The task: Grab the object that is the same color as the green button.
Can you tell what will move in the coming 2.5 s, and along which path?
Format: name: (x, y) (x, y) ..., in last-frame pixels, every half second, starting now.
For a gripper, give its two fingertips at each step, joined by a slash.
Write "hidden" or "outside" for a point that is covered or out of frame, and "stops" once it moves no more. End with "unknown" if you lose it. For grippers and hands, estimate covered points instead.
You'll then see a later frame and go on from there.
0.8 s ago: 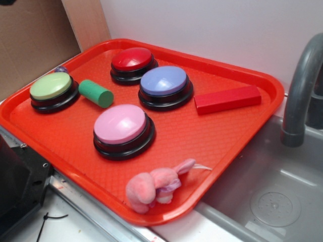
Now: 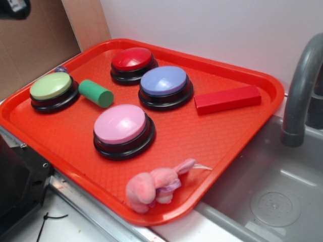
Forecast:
green cylinder block: (96, 93) (96, 93) (96, 93) (94, 92) (92, 89) (90, 86)
robot's right gripper: outside/(20, 15) (15, 48)/(60, 38) (51, 77)/(89, 62) (74, 100)/(106, 83) (90, 111)/(116, 95) (83, 107)/(110, 98)

